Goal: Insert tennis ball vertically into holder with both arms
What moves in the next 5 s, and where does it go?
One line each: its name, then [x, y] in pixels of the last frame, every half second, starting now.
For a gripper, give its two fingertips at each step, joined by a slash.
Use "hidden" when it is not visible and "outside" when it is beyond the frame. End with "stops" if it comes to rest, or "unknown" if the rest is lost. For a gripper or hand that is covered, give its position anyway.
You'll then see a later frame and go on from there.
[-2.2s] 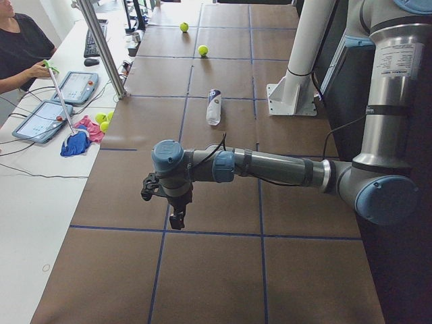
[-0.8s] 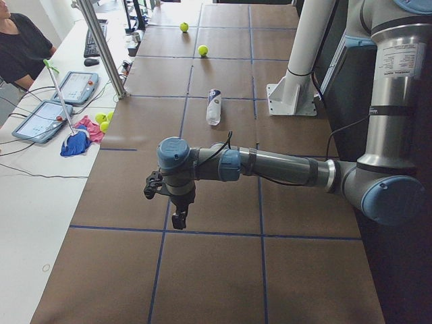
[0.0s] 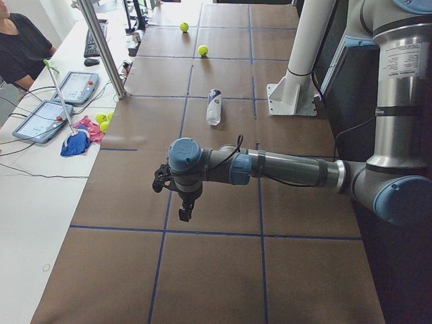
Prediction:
robot's left gripper: [189, 215]/[197, 193] [187, 190]/[198, 170] [178, 153]/[193, 138] [188, 117]/[205, 108] [203, 100]/[219, 95] [207, 87]/[223, 88] [203, 87]/[219, 88] [207, 91]/[221, 93] [207, 94]/[222, 96] [208, 96]/[222, 98] [208, 98]/[222, 100]

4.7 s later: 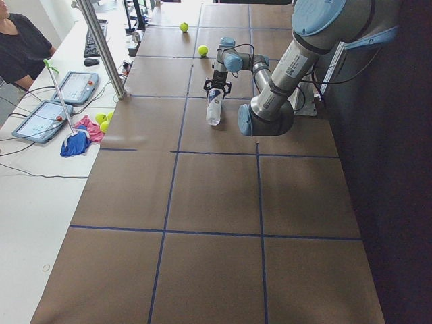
clear tennis ball can: [214, 107] [214, 107] [214, 107] [213, 104] [209, 94] [205, 83] [204, 78] [204, 75] [205, 73] [207, 76] [209, 79]
robot's left gripper: [208, 97]/[222, 99] [207, 99]/[222, 101] [207, 101]/[221, 103] [207, 102]/[219, 104] [206, 100]/[217, 102] [200, 79]/[211, 82] [193, 58]/[204, 58] [192, 55]/[203, 52] [196, 63]/[206, 58] [200, 69]/[210, 64] [202, 74]/[212, 69]
robot's right gripper: [218, 3]/outside [218, 3]/outside [218, 3]/outside [218, 3]/outside [218, 3]/outside [218, 3]/outside [217, 4]/outside [216, 4]/outside [213, 11]/[210, 7] [204, 21]/[201, 16] [200, 30]/[199, 24]

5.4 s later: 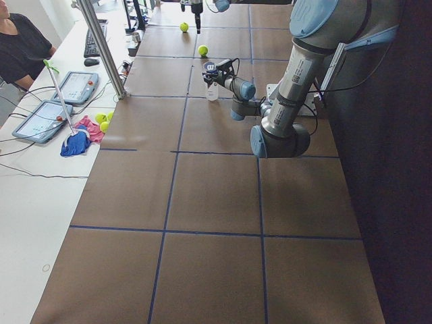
yellow tennis ball: [203, 50] [203, 50] [203, 50] [203, 50] [203, 50] [203, 50] [202, 50] [203, 50] [205, 51] [206, 51] [209, 65]
robot's right gripper: [199, 33]/[198, 27] [201, 38]/[199, 31] [202, 46]/[200, 38] [203, 50]/[201, 42] [203, 52]/[200, 44] [204, 53]/[201, 45] [204, 54]/[202, 47] [202, 52]/[200, 47] [204, 53]/[204, 49] [206, 53]/[207, 51] [209, 57]/[210, 55]

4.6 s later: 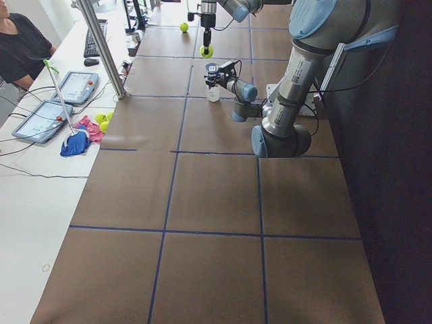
yellow tennis ball: [207, 51] [209, 67] [212, 82] [214, 94] [213, 95] stops
robot's right gripper: [206, 54]/[207, 52] [209, 58]/[210, 55] [211, 60]/[212, 58] [211, 60]/[213, 57] [205, 56]/[207, 52] [194, 42]/[196, 37] [191, 32]/[191, 25] [189, 25]/[188, 17] [189, 26]/[187, 18] stops

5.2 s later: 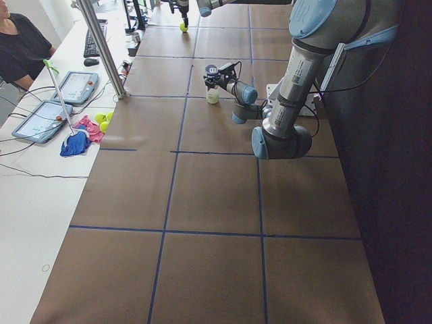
yellow tennis ball: [184, 27] [184, 27] [183, 27] [183, 26] [186, 29] [193, 34] [199, 38] [207, 46] [210, 58] [211, 73] [212, 87]
robot's right gripper: [187, 28]/[184, 19] [187, 30]/[184, 21] [187, 30]/[184, 22] [186, 30]/[184, 23] [183, 28]/[181, 22] [188, 28]/[187, 24] [199, 39]/[199, 37] [207, 48]/[209, 47] [211, 57]/[213, 55] [211, 62]/[213, 60] [211, 62]/[213, 59]

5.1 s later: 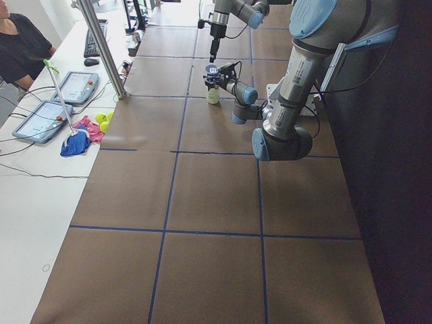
robot's left gripper: [204, 76]/[216, 69] [205, 76]/[218, 69] [208, 64]/[222, 56] [203, 58]/[216, 48] [186, 81]/[196, 69] [165, 104]/[175, 92] [151, 141]/[160, 126] [137, 180]/[149, 165] [149, 206]/[156, 184] [163, 219]/[166, 194] [177, 225]/[178, 201]
robot's right gripper: [211, 62]/[213, 59] [203, 47]/[206, 45] [194, 34]/[197, 31] [188, 29]/[189, 25] [180, 22]/[180, 16] [179, 12]/[179, 6] [184, 6]/[183, 0] [192, 4]/outside [198, 5]/outside outside outside

